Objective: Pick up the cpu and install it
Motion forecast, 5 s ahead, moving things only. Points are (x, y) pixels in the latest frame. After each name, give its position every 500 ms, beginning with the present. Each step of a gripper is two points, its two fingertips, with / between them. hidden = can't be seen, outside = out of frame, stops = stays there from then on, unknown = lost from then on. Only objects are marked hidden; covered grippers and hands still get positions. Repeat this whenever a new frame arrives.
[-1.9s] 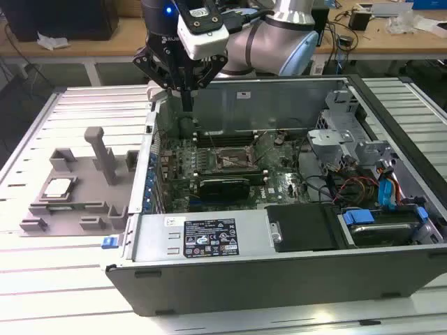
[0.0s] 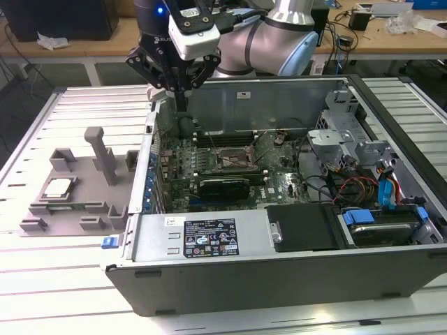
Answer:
gripper: (184, 109)/(183, 109) (180, 109)/(180, 109) (171, 109)/(171, 109) (162, 109)/(161, 109) (153, 108)/(153, 108) (144, 108)/(144, 108) (137, 108)/(137, 108) (130, 108)/(129, 108) (123, 107)/(123, 107) (115, 107)/(115, 107) (107, 106)/(107, 106)

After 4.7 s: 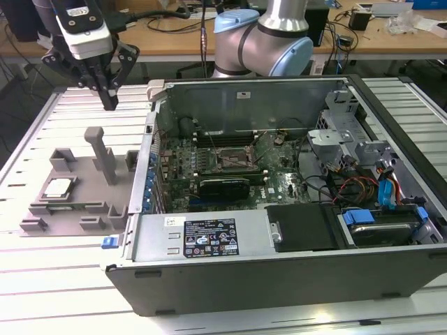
gripper: (113, 107)/(112, 107) (101, 106)/(101, 106) (94, 105)/(94, 105) (90, 106)/(90, 106) (87, 108)/(87, 108) (82, 110)/(82, 110) (75, 113)/(74, 113) (68, 116)/(68, 116) (60, 120)/(59, 120) (53, 125)/(53, 125) (50, 131)/(49, 131)

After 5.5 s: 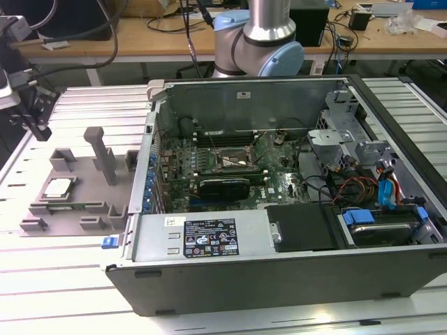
gripper: (44, 137)/(44, 137) (43, 138)/(43, 138) (43, 138)/(43, 138) (43, 138)/(43, 138) (44, 142)/(43, 142) (42, 148)/(42, 148) (42, 154)/(42, 154) (45, 162)/(44, 162) (48, 169)/(47, 169) (51, 178)/(51, 178) (54, 183)/(54, 183)

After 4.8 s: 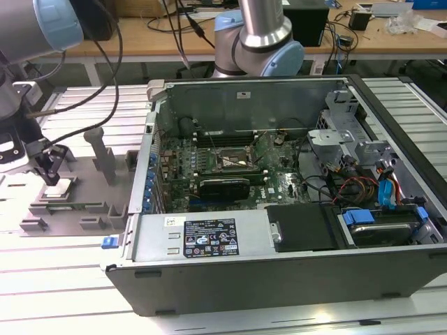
gripper: (53, 181)/(53, 181) (55, 184)/(54, 184) (59, 184)/(50, 184) (65, 183)/(43, 183) (68, 182)/(38, 182) (70, 185)/(40, 185) stops

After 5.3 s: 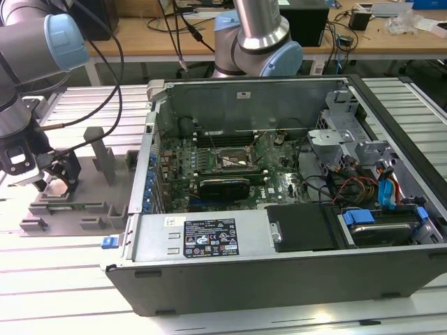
silver square CPU: (58, 188) (58, 188) (58, 188) (58, 188) (58, 188) (57, 187) (56, 186) (55, 184) (54, 182) (51, 178) (47, 174)
gripper: (73, 187)/(43, 187) (72, 187)/(44, 187) (71, 187)/(46, 187) (71, 187)/(46, 187) (69, 187)/(48, 187) (69, 187)/(48, 187) (69, 187)/(47, 186) (68, 185)/(46, 185) (66, 182)/(44, 182) (64, 178)/(41, 178) (61, 173)/(38, 174)

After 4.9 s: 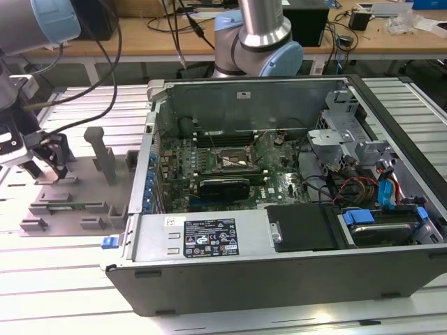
silver square CPU: (47, 174) (44, 170) (41, 165) (37, 159) (30, 149) (23, 140) (18, 134) (14, 125) (11, 116) (7, 107) (3, 98)
gripper: (61, 174)/(39, 174) (59, 170)/(36, 170) (55, 164)/(32, 165) (51, 158)/(27, 158) (45, 148)/(20, 148) (41, 140)/(15, 140) (36, 132)/(10, 132) (33, 126)/(6, 126) (28, 119)/(1, 119) (20, 105)/outside (12, 92)/outside

